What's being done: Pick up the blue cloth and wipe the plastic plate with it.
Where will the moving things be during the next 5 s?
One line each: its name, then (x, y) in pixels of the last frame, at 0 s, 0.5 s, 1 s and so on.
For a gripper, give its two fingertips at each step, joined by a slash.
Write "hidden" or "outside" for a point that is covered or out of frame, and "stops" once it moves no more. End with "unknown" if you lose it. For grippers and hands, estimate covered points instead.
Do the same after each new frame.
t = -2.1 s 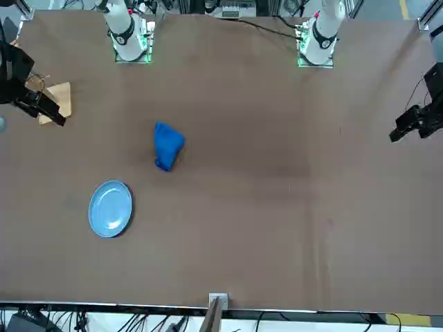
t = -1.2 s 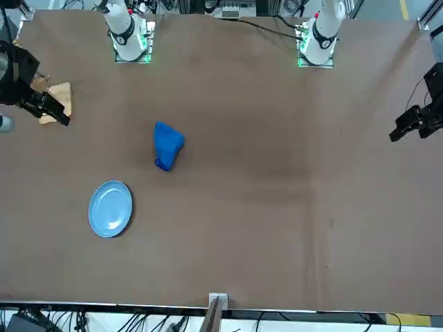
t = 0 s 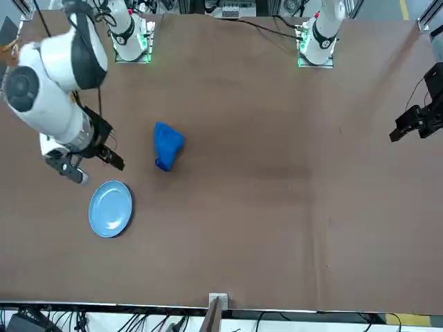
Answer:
left gripper: (121, 170)/(124, 165) (146, 174)/(149, 167) (157, 170)/(161, 163) (163, 162)/(168, 155) (167, 156)/(174, 150) (164, 154)/(176, 151) (161, 153)/(178, 153) (159, 154)/(176, 157) (159, 154)/(176, 158) (161, 154)/(176, 158) (165, 153)/(174, 157)

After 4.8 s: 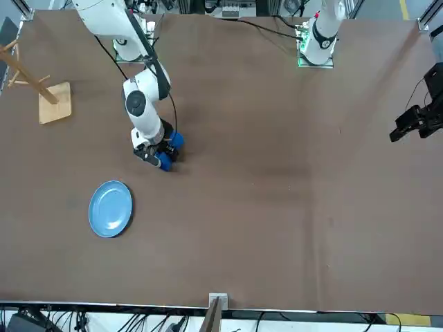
blue cloth: (167, 147) (169, 149) (163, 154) (150, 161) (132, 170) (113, 181) (93, 191) (92, 197) (91, 204) (92, 206) (96, 205)
left gripper: (163, 154)/(175, 158) (166, 153)/(173, 157) (160, 157)/(165, 160) (146, 164)/(151, 165) (129, 174)/(133, 173) (110, 185)/(114, 182) (91, 196)/(95, 191) (91, 202)/(94, 197) (90, 207)/(93, 203) (91, 210)/(94, 205) (94, 209)/(97, 204)

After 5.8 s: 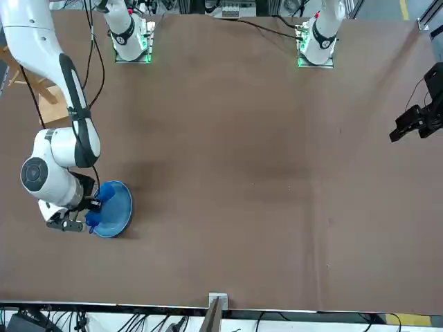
blue cloth: (100, 203) (104, 201) (107, 199) (109, 198) (117, 200) (120, 207) (115, 219) (108, 219) (108, 212) (114, 203) (119, 209)
left gripper: (99, 208)/(102, 203) (103, 206)/(106, 201) (106, 205)/(109, 200) (109, 204)/(112, 199) (120, 205)/(123, 200) (123, 213)/(126, 208) (115, 225)/(118, 220) (109, 224)/(112, 219) (110, 217)/(113, 212) (117, 208)/(119, 203) (121, 213)/(124, 209)

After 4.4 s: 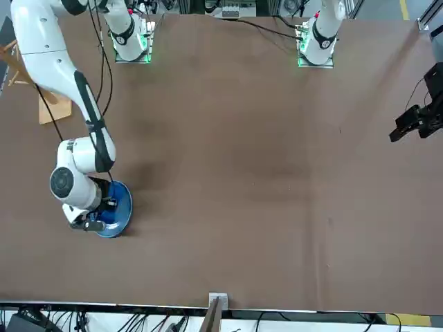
blue cloth: (111, 203) (121, 204) (112, 225) (105, 223) (104, 207) (116, 197) (114, 210) (111, 223) (102, 218) (109, 206) (113, 215)
left gripper: (114, 208)/(117, 203) (124, 208)/(127, 203) (114, 229)/(117, 224) (106, 227)/(109, 222) (105, 212)/(108, 207) (120, 203)/(123, 199) (117, 216)/(119, 211) (113, 228)/(116, 223) (104, 223)/(107, 218) (113, 214)/(115, 209) (116, 222)/(119, 217)

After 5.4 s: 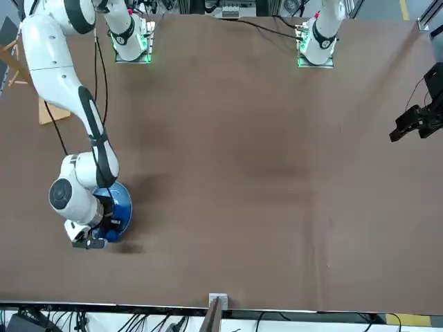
blue cloth: (116, 222) (112, 223) (109, 212) (113, 206) (110, 205) (107, 204) (109, 199) (115, 188) (129, 179) (147, 160) (155, 146)
left gripper: (119, 228)/(122, 223) (113, 228)/(116, 223) (113, 219)/(116, 214) (116, 213)/(118, 208) (113, 213)/(116, 208) (108, 210)/(110, 205) (107, 205)/(109, 201) (114, 195)/(116, 190) (127, 186)/(130, 181) (149, 167)/(151, 163) (158, 154)/(161, 149)

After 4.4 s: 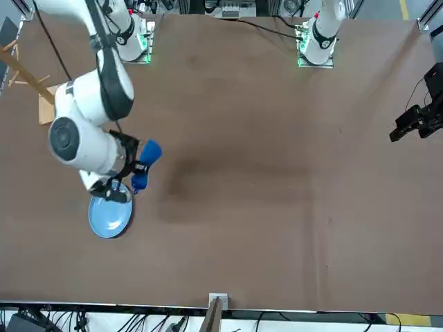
blue cloth: (145, 164) (153, 150) (160, 138) (162, 135) (165, 132) (166, 134) (167, 139) stops
left gripper: (146, 171)/(149, 166) (156, 157)/(159, 153) (164, 146)/(167, 142) (168, 142)/(170, 138) (171, 139)/(174, 134) (172, 140)/(175, 135) (172, 144)/(175, 139) (153, 167)/(158, 159) (128, 189)/(131, 179) (99, 189)/(102, 178) (79, 171)/(80, 158)

